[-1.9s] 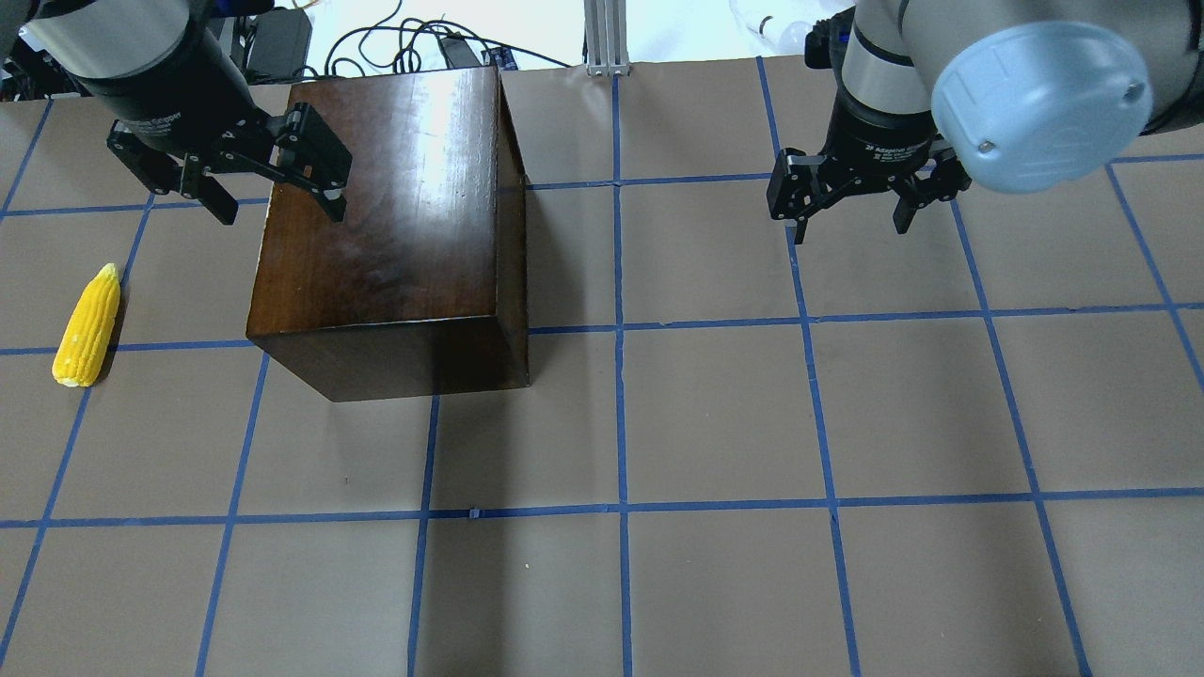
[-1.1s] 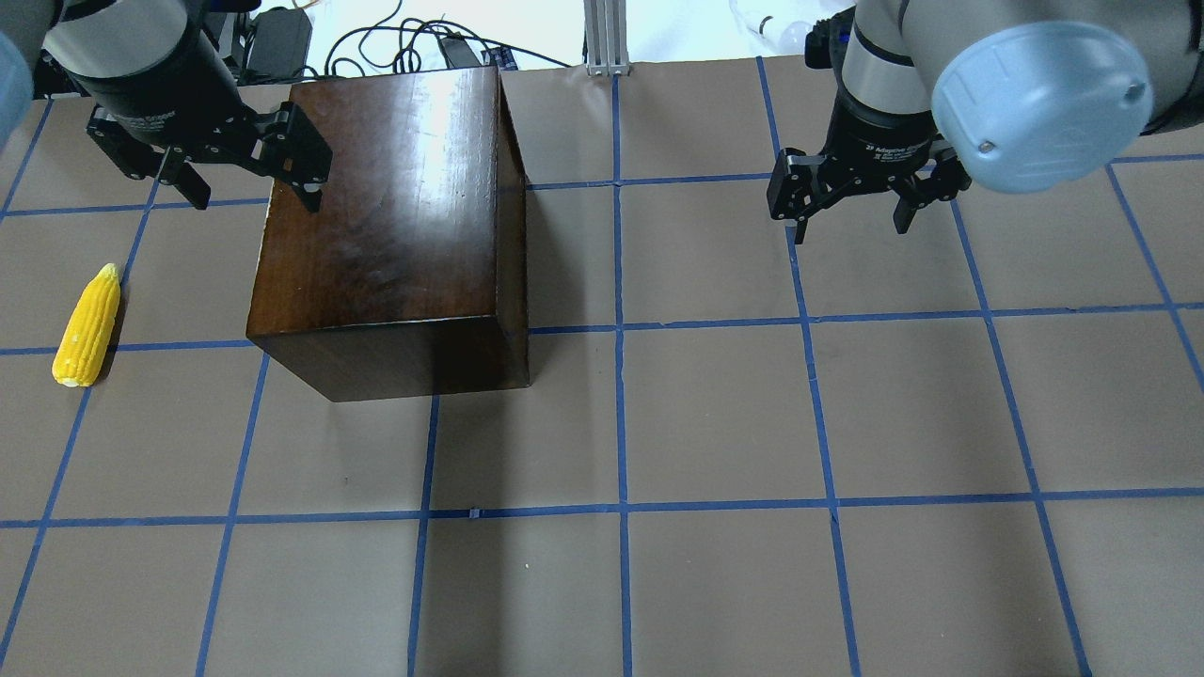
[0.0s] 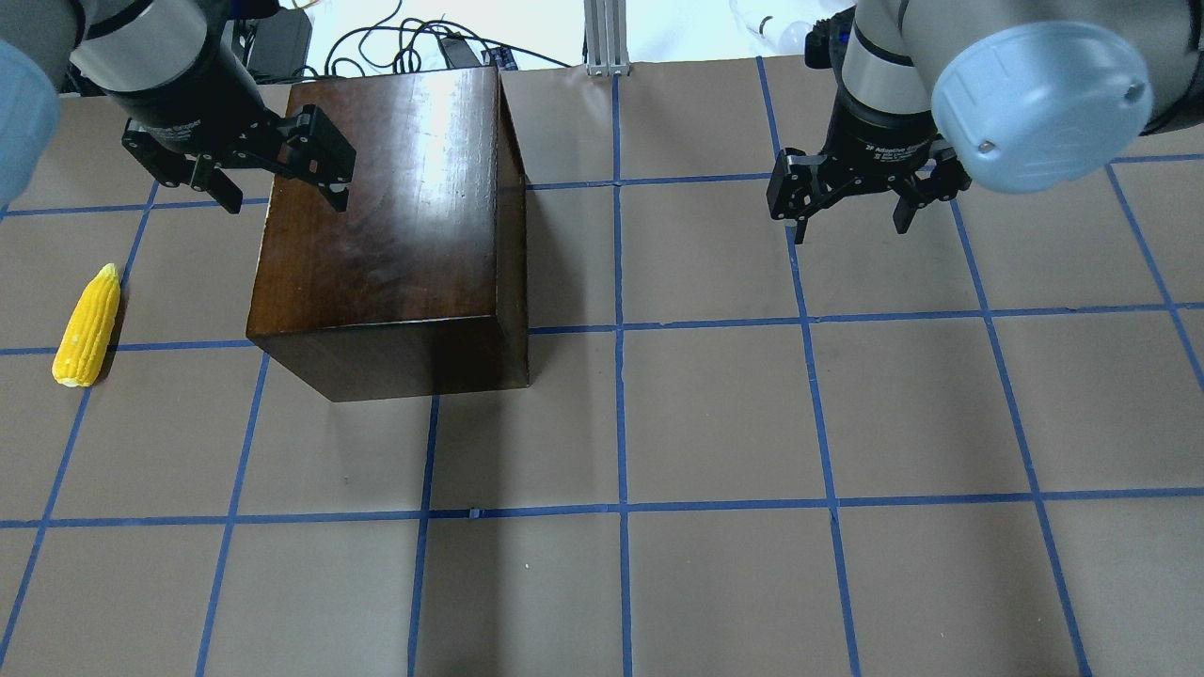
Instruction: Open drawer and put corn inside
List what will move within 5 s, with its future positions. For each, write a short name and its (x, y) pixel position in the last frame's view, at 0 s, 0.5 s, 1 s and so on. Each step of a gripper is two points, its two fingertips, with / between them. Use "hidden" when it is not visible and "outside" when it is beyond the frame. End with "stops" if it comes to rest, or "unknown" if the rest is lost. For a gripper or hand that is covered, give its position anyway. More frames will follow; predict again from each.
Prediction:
robot's left gripper: (246, 206)/(342, 204) (253, 214)/(349, 208) (250, 214)/(345, 207) (196, 168)/(286, 154) (142, 177)/(219, 155) (140, 216)/(201, 198) (176, 237)/(229, 220) (191, 238)/(243, 223) (202, 248)/(254, 232) (219, 247)/(269, 230) (228, 249)/(277, 232)

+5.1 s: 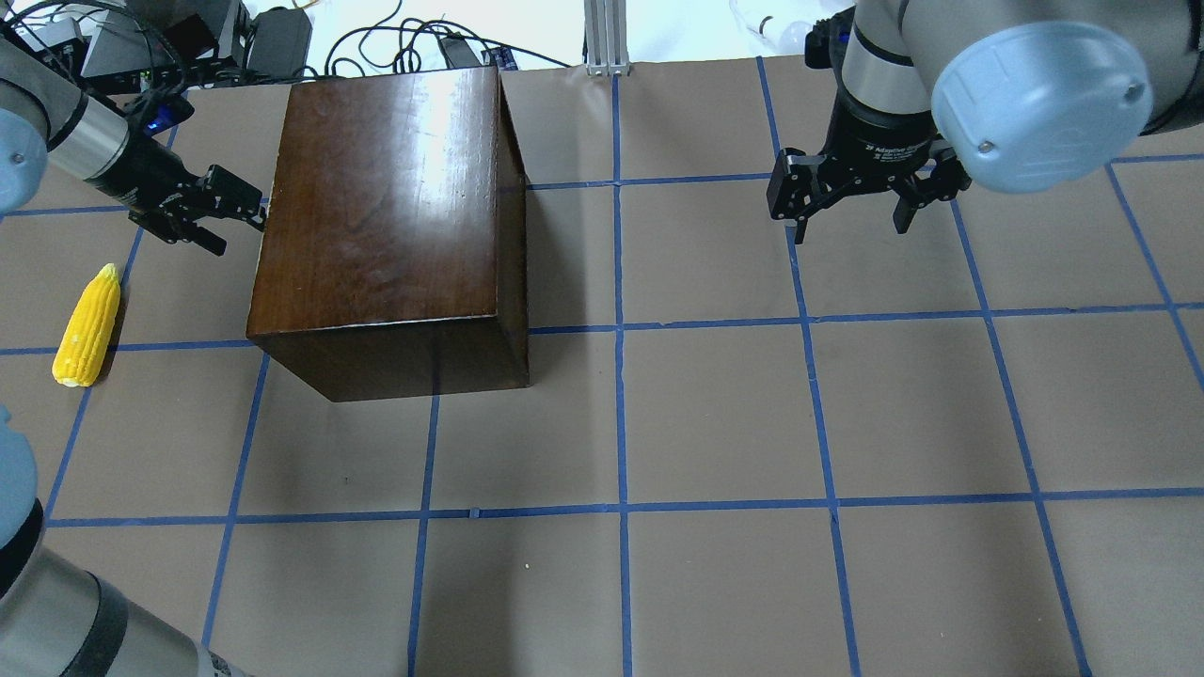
wooden drawer: hidden hidden hidden hidden hidden (352, 231) (344, 231) (340, 233) (334, 233) (327, 234) (319, 235)
robot's left gripper: (229, 250)/(278, 233) (233, 253)/(281, 235) (235, 254)/(283, 236) (236, 256)/(284, 238) (235, 254)/(283, 237) (230, 250)/(279, 234) (216, 248)/(267, 234) (210, 245)/(263, 232) (203, 245)/(256, 231) (192, 248)/(246, 234) (182, 251)/(236, 238)

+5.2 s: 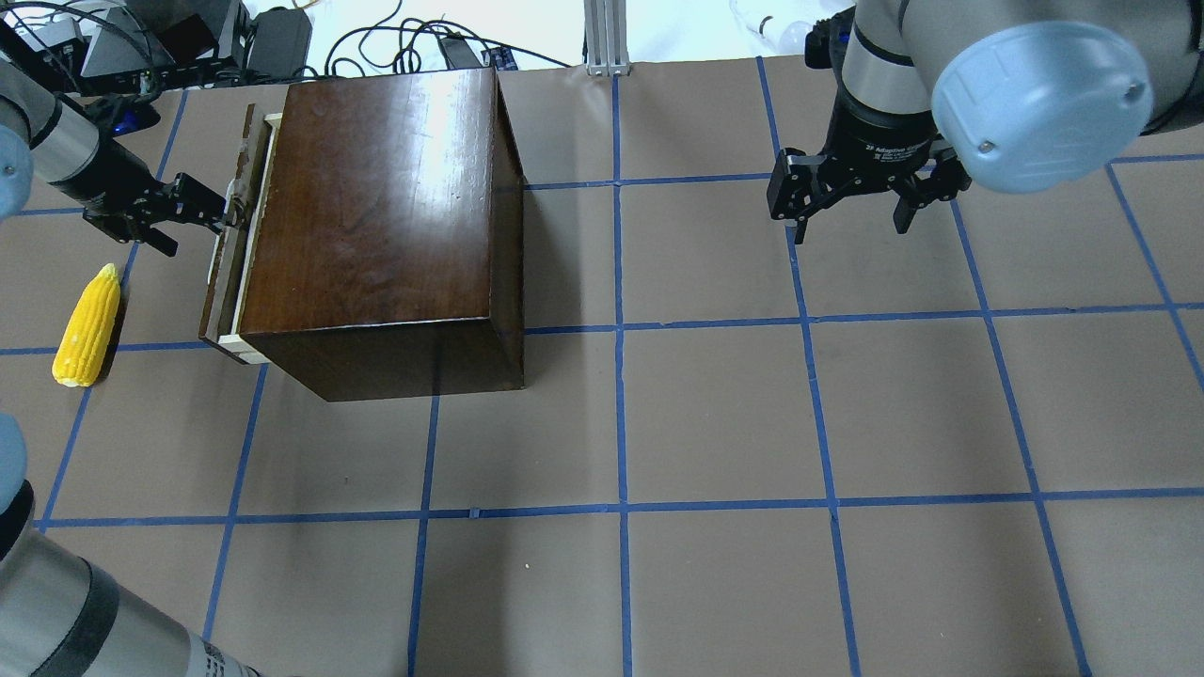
wooden drawer: (314, 235) (299, 237) (286, 239) (273, 240) stops
robot's left gripper: (180, 251)/(235, 238) (163, 254)/(218, 240) (148, 259)/(203, 243) (134, 263)/(188, 247) (130, 263)/(185, 246) (122, 257)/(178, 241) (95, 251)/(156, 238) (53, 249)/(118, 239) (28, 281)/(93, 276) (23, 314)/(86, 310) (41, 332)/(102, 329)

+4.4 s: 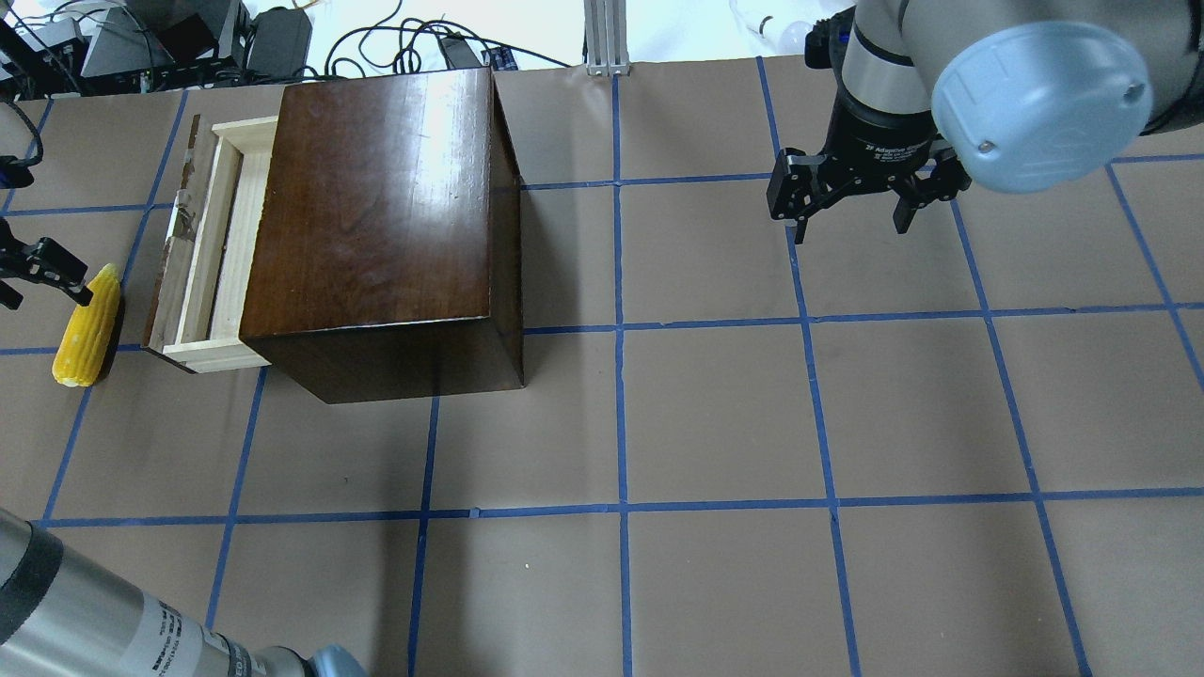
yellow corn cob: (87, 327) (87, 327) (87, 327) (87, 327) (83, 324) (79, 319) (65, 303) (40, 250) (67, 207) (157, 185) (200, 198)
robot's left gripper: (23, 306)/(88, 302) (36, 329)/(97, 326) (51, 337)/(109, 333) (61, 338)/(113, 335) (81, 338)/(105, 337) (82, 335)/(98, 335) (63, 315)/(80, 315) (29, 257)/(46, 257) (68, 195)/(87, 195) (162, 188)/(182, 187) (199, 213)/(218, 212)

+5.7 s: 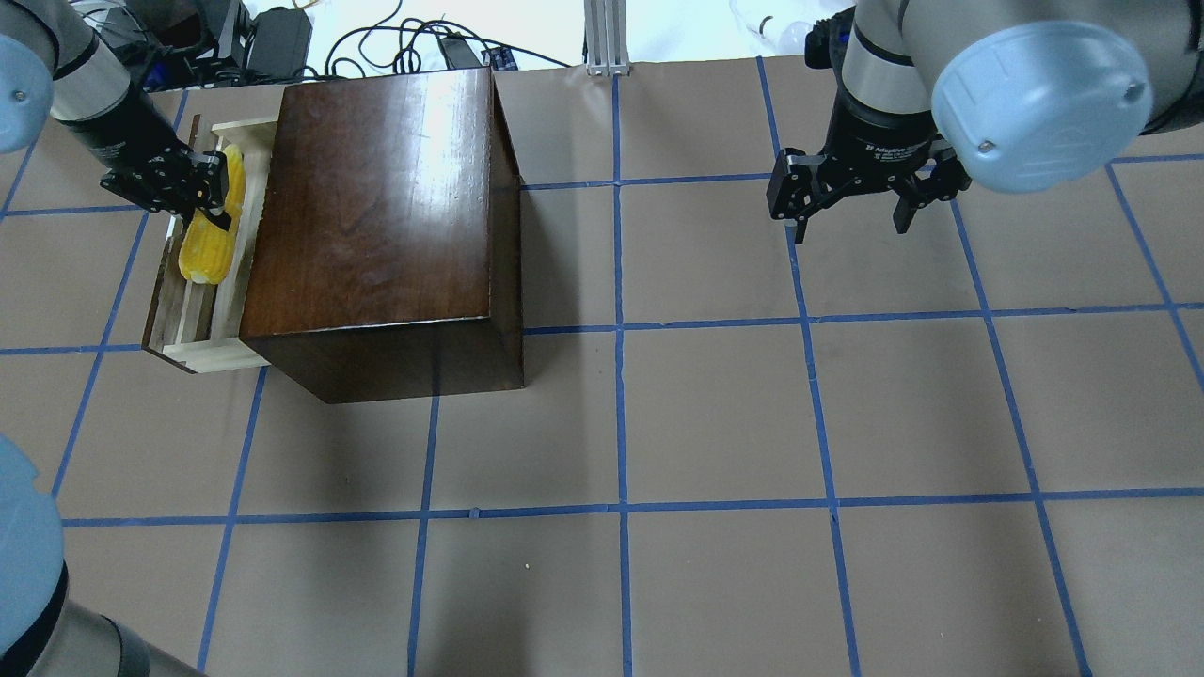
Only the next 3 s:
yellow corn cob: (213, 216) (229, 241) stops
robot's left gripper: (208, 230)/(229, 228) (188, 226)/(232, 222) (174, 213)/(222, 209) (198, 186)/(277, 180) (267, 188)/(363, 184) (264, 187)/(362, 182) (253, 182)/(350, 176)

